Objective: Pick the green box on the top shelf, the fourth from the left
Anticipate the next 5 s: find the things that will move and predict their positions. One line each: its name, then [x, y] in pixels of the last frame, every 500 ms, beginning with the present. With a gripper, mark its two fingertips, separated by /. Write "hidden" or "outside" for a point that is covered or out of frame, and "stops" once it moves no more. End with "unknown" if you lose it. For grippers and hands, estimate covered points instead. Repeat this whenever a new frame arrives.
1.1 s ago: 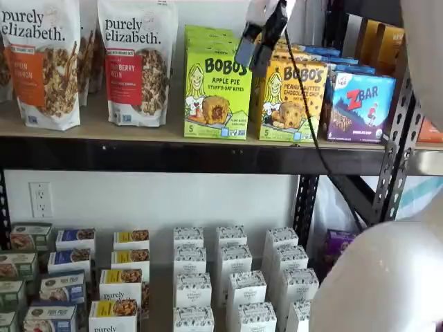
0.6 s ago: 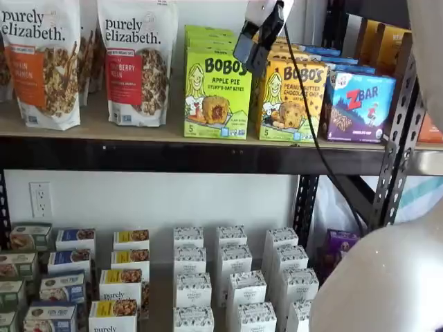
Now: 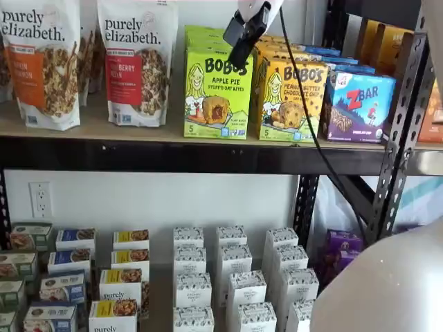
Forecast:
robot gripper: [235, 65]/[229, 42] [225, 62]/[221, 38] [214, 59]/[212, 34] [210, 62]/[208, 38] [214, 66]/[209, 43] [218, 69]/[211, 48] [220, 74]/[214, 52] [220, 78]/[215, 55] [219, 81]/[214, 58] stops

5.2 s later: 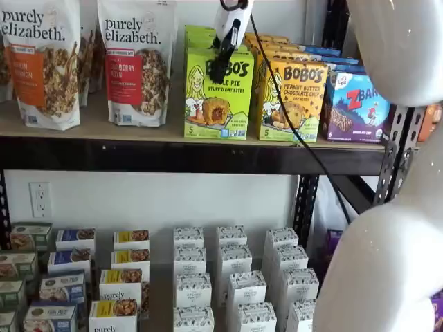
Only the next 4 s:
green Bobo's apple pie box: [218, 94] [218, 94] [218, 94] [218, 94] [219, 93] [222, 90] [233, 86] [250, 83] [267, 81]
robot gripper: [216, 82]/[213, 61] [215, 82]/[213, 62] [215, 81]/[213, 64] [215, 81]/[214, 66] [215, 80]/[214, 67] [218, 76]/[217, 64] [230, 70]/[228, 57] [248, 65]/[245, 52] [267, 60]/[262, 47]

